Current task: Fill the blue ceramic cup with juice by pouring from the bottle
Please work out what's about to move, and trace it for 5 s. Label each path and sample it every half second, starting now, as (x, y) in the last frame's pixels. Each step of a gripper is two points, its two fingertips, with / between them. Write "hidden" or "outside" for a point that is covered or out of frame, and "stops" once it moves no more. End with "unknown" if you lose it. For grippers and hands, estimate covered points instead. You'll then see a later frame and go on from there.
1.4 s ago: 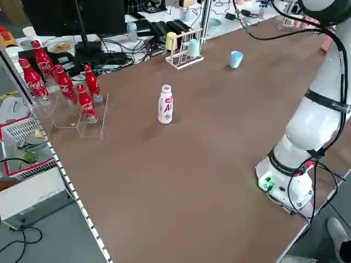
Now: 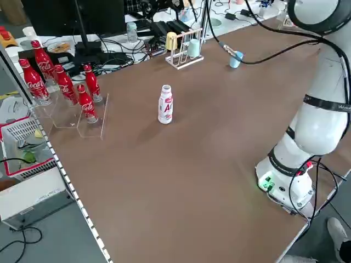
left gripper: outside outside outside (147, 61)/(159, 76) (149, 72)/(161, 86) (151, 82)/(163, 96) (153, 92)/(165, 105) (158, 96)/(170, 108) (160, 97)/(171, 108) (161, 97)/(173, 108) (162, 98)/(172, 107)
right gripper: outside outside outside outside outside outside (241, 43)/(252, 51) (238, 48)/(248, 56) (235, 51)/(245, 59) (232, 53)/(243, 62) (231, 54)/(241, 63)

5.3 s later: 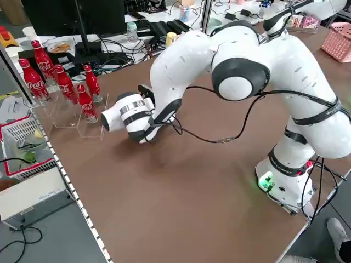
white and pink drink bottle: (166, 105) (174, 89) (182, 74) (190, 59) (201, 51) (208, 47) (213, 47) (218, 48) (221, 48) (224, 49) (226, 51)
left gripper: (163, 99)/(171, 107) (171, 83)/(180, 91) (179, 68)/(188, 76) (187, 53)/(197, 60) (198, 45)/(207, 51) (205, 42)/(214, 48) (211, 41)/(219, 48) (217, 41)/(224, 48) (219, 42)/(226, 49) (222, 44)/(229, 51) (224, 45)/(230, 53)

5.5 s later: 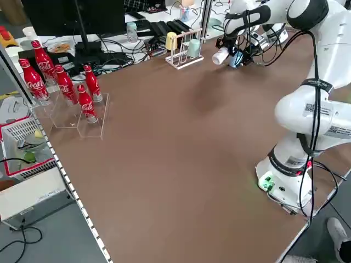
white and pink drink bottle: (226, 51) (226, 52) (225, 52) (225, 51) (224, 50) (224, 49) (224, 49) (226, 49) (225, 49) (217, 47) (210, 44)
left gripper: (225, 46)/(231, 54) (224, 47)/(230, 54) (224, 47)/(230, 55) (224, 46)/(230, 54) (224, 45)/(229, 53) (223, 44)/(229, 52) (224, 44)/(229, 52) (224, 44)/(231, 52) (223, 43)/(230, 51) (216, 41)/(223, 48) (208, 38)/(216, 45)

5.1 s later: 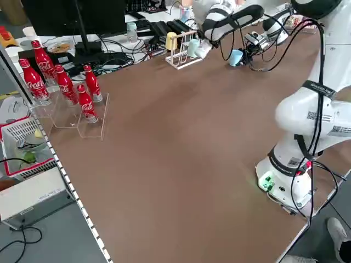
white and pink drink bottle: (208, 44) (196, 51) (184, 58) (176, 62) hidden hidden hidden hidden hidden hidden hidden
left gripper: (206, 38)/(214, 44) (193, 45)/(202, 52) (180, 51)/(190, 59) (171, 59)/(181, 68) (166, 70)/(176, 78) (162, 80)/(172, 88) (161, 87)/(170, 95) (161, 91)/(171, 100) (162, 93)/(171, 101) (161, 94)/(171, 103) (159, 92)/(172, 104)
right gripper: (231, 55)/(239, 63) (231, 55)/(239, 63) (231, 55)/(239, 63) (232, 54)/(240, 62) (234, 50)/(244, 58) (237, 47)/(247, 55) (245, 37)/(255, 45) (255, 24)/(266, 31) (259, 13)/(269, 17) (261, 7)/(270, 8) outside

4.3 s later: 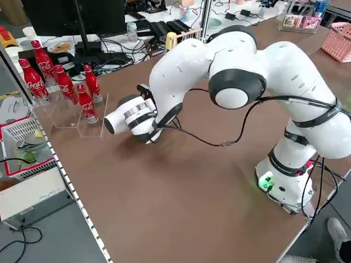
left gripper: (162, 94)/(171, 102) (160, 93)/(172, 103) (158, 92)/(172, 105) (157, 93)/(171, 106) (155, 94)/(169, 107) (151, 93)/(165, 107) (146, 91)/(160, 106) (149, 64)/(163, 79) (153, 36)/(166, 51) outside outside

